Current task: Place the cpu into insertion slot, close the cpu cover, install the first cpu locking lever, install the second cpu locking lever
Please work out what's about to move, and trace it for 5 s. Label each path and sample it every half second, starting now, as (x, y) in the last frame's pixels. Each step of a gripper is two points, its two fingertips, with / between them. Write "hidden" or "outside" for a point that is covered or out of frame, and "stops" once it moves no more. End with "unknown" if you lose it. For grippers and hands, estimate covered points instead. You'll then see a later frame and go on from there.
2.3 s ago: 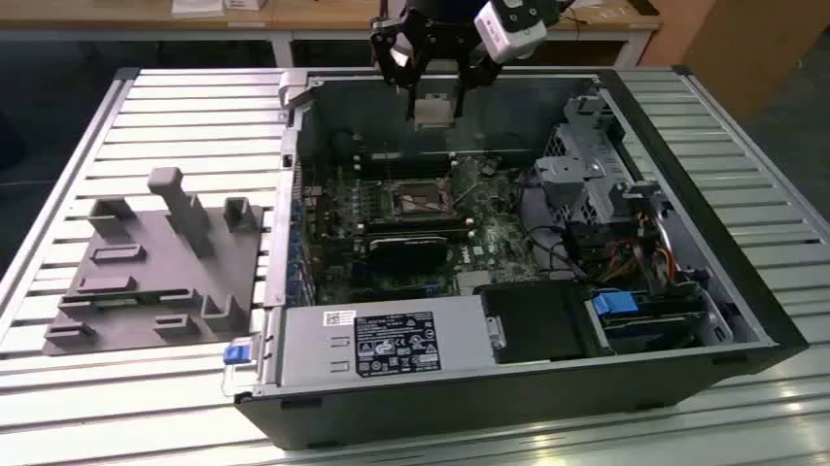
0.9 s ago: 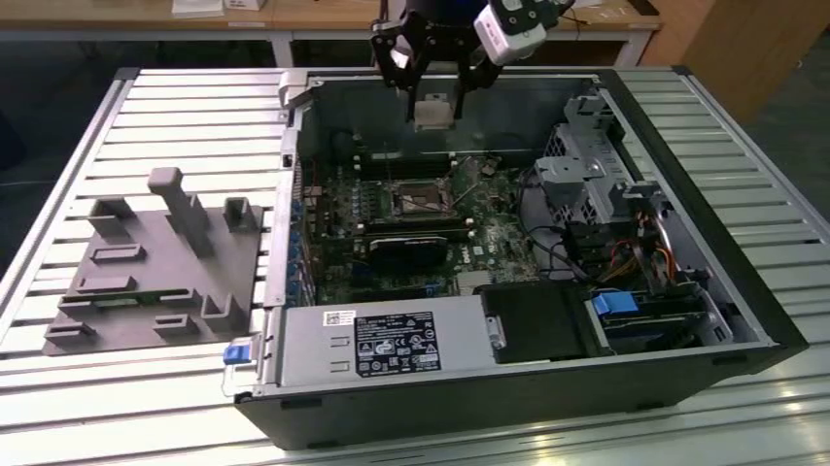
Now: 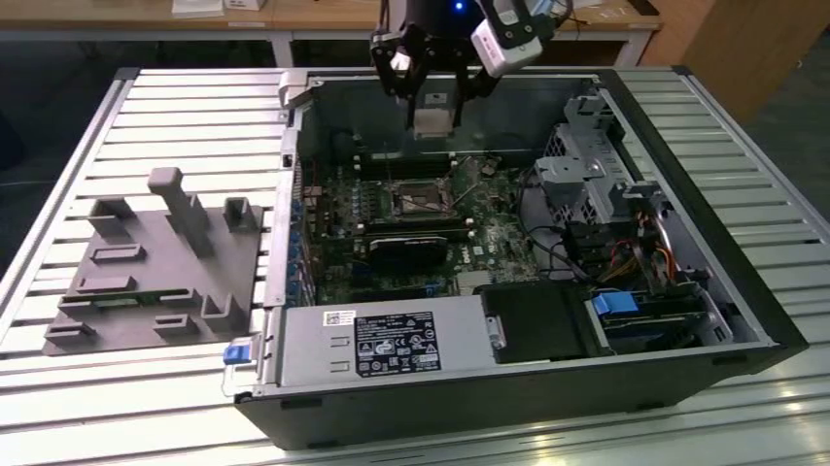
gripper: (450, 135)/(413, 135) (450, 137)/(414, 135) (452, 139)/(415, 135) (453, 140)/(416, 134) (454, 141)/(418, 134) (454, 143)/(419, 133) (455, 144)/(421, 132) (455, 146)/(423, 132) stops

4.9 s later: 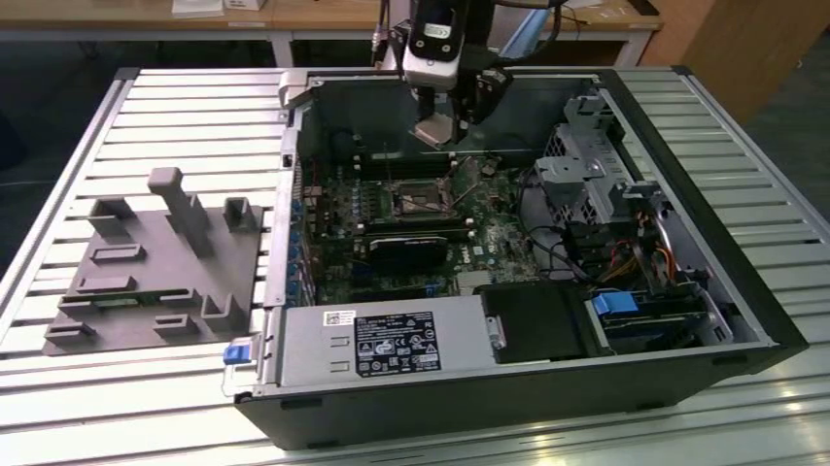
silver square CPU: (434, 131) (435, 132) (435, 133) (435, 135) (436, 136) (436, 138) (436, 140) (436, 143) (434, 147) (433, 150) (432, 153)
gripper: (456, 151)/(428, 132) (455, 154)/(430, 133) (455, 156)/(433, 134) (454, 159)/(434, 136) (454, 161)/(437, 137) (453, 164)/(439, 139) (451, 166)/(441, 141) (450, 169)/(442, 144) (447, 172)/(441, 146) (445, 175)/(439, 149) (443, 178)/(438, 153)

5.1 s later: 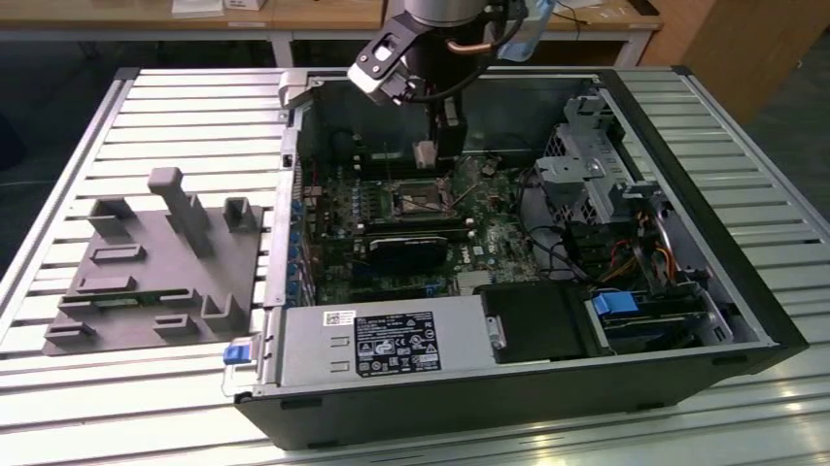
silver square CPU: (432, 154) (431, 157) (430, 161) (429, 164) (428, 167) (427, 170) (426, 174) (425, 177) (424, 180) stops
gripper: (443, 179)/(438, 153) (442, 182)/(437, 157) (440, 186)/(435, 161) (439, 188)/(433, 164) (438, 191)/(433, 167) (437, 194)/(432, 170) (436, 197)/(431, 173) (435, 200)/(430, 176) (433, 201)/(429, 178) stops

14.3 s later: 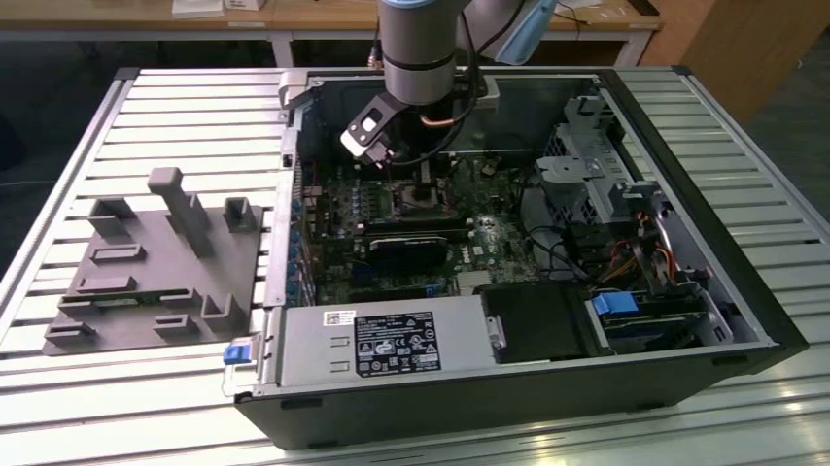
gripper: (422, 202)/(422, 202) (422, 203)/(422, 202) (422, 203)/(422, 203) (422, 203)/(422, 203) (422, 202)/(422, 202) (422, 199)/(422, 199) (423, 194)/(423, 194) (423, 188)/(423, 188) (424, 180)/(424, 180) (425, 174)/(425, 174) (425, 172)/(425, 172)

